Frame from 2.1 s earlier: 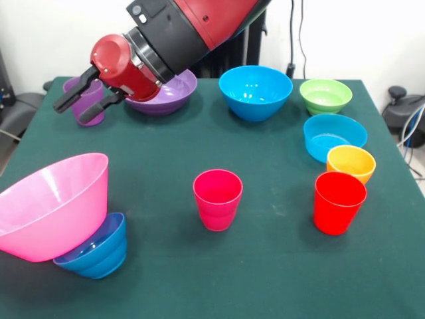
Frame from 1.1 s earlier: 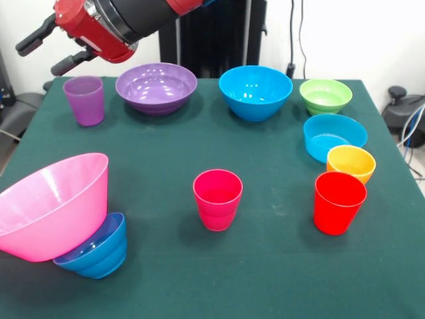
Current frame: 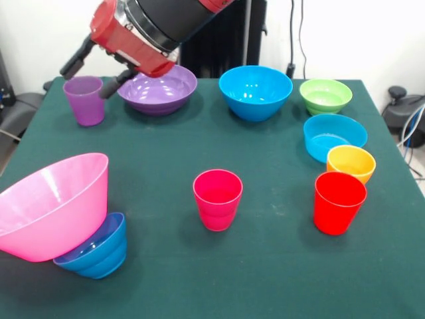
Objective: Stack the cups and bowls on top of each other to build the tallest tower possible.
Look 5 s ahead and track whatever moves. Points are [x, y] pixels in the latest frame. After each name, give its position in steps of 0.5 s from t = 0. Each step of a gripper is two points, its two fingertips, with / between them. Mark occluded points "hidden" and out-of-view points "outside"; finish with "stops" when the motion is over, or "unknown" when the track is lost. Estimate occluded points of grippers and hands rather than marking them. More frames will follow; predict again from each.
gripper: [103, 97]/[76, 82] [115, 116]/[88, 102] [122, 140]/[93, 125] [119, 159]/[90, 145] [120, 170]/[92, 158] [121, 178]/[98, 168] [111, 177]/[111, 177] [116, 184]/[112, 183] [130, 194]/[101, 182] [130, 195]/[102, 183] [116, 192]/[87, 180]

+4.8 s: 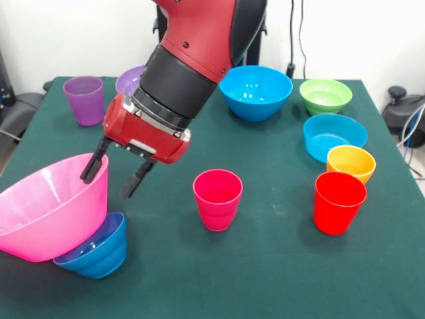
large pink bowl: [50, 207] [50, 207] [50, 207] [50, 207] [51, 207] [51, 207] [49, 207] [55, 208] [61, 206] [69, 204] [77, 205]
small blue ridged bowl: [92, 246] [92, 246] [92, 246] [92, 246] [93, 244] [96, 244] [102, 245] [103, 243] [110, 249] [108, 250] [111, 256]
gripper: [125, 195]/[97, 183] [98, 187]/[68, 173] [83, 184]/[51, 170] [98, 197]/[67, 185] [113, 203]/[83, 192] [107, 197]/[107, 197] [112, 199]/[112, 199] [120, 202]/[120, 202] [129, 192]/[129, 192] [130, 184]/[130, 184] [120, 179]/[120, 179]

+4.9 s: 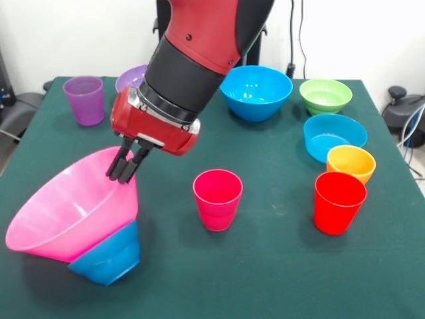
large pink bowl: [74, 205] [90, 205] [96, 205] stops
small blue ridged bowl: [108, 255] [125, 261] [135, 263] stops
gripper: [121, 180]/[121, 180] [101, 169]/[101, 169] [95, 165]/[95, 165] [98, 164]/[98, 164] [122, 179]/[122, 179] [166, 213]/[166, 213] [175, 241]/[175, 241] [185, 250]/[162, 245] [198, 256]/[165, 248] [201, 260]/[171, 254] [199, 252]/[169, 246]

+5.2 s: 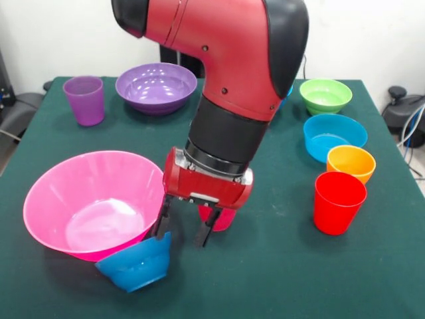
gripper: [198, 246]/[168, 239] [195, 237]/[163, 229] [189, 236]/[158, 228] [183, 232]/[152, 224] [181, 231]/[150, 223] [181, 234]/[151, 226] [181, 240]/[152, 233] [180, 242]/[153, 235] [177, 244]/[150, 238] [177, 244]/[150, 238] [177, 249]/[151, 243]

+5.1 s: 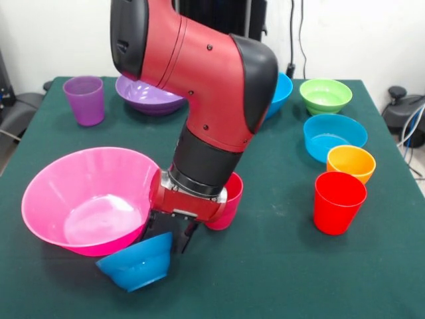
small blue ridged bowl: [137, 262] [134, 263] [118, 247] [121, 243] [120, 239] [109, 240] [105, 216] [105, 173] [111, 136] [104, 155] [93, 204]
dark pink cup: [218, 198] [220, 190] stops
gripper: [177, 251]/[151, 245] [162, 248]/[153, 246] [149, 241]/[149, 241] [153, 238]/[153, 238] [151, 233]/[151, 233] [148, 238]/[148, 238] [152, 225]/[152, 225] [146, 159]/[146, 159] [151, 127]/[151, 127] [144, 144]/[144, 144] [134, 188]/[134, 188]

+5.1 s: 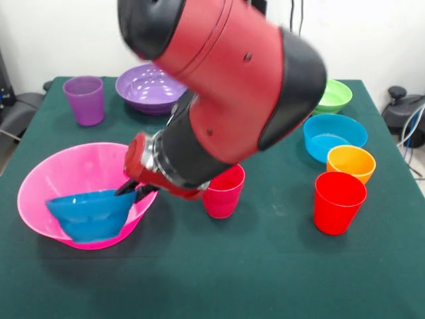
large pink bowl: [88, 195] [89, 191] [90, 185] stops
small blue ridged bowl: [91, 215] [92, 209] [94, 190] [86, 181] [76, 177] [76, 176] [79, 169] [83, 161] [84, 160] [86, 161] [92, 162]
gripper: [132, 194]/[132, 194] [127, 203]/[127, 203] [130, 174]/[130, 174] [123, 165]/[123, 165] [115, 159]/[115, 159] [115, 160]/[115, 160] [117, 154]/[117, 154] [121, 145]/[121, 145] [121, 145]/[121, 145] [123, 145]/[123, 145] [128, 147]/[128, 147]

